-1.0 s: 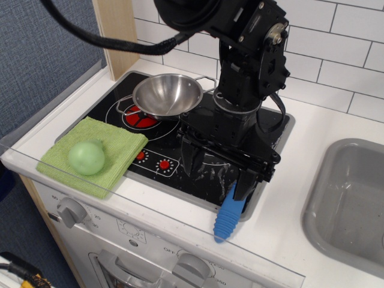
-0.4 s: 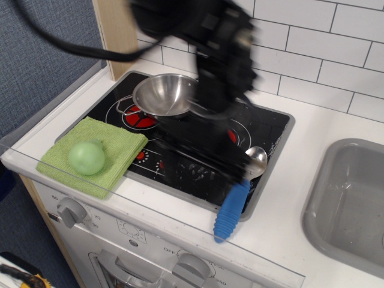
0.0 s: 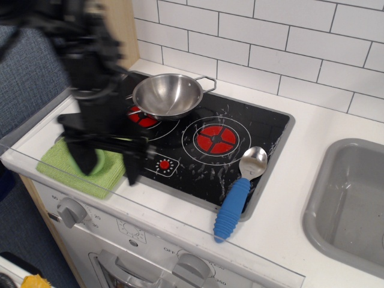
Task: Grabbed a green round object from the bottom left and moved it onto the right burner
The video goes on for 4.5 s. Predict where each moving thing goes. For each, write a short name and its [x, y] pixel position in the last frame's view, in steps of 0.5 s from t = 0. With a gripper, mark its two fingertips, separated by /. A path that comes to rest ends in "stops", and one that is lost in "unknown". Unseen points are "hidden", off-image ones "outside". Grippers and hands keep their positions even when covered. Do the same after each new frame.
green round toy fruit: [86, 157] [86, 157] [86, 157] [88, 156] [91, 154] [177, 120] [239, 108] [236, 121] [242, 124] [230, 122]
black robot gripper: [87, 174]/[132, 184] [52, 167]/[98, 175] [59, 157]/[103, 165] [64, 163]/[106, 169] [68, 164]/[108, 170] [154, 129]/[195, 138] [217, 117]/[257, 124] [214, 130]/[253, 138] [218, 133]/[260, 145] [213, 112]/[257, 125]

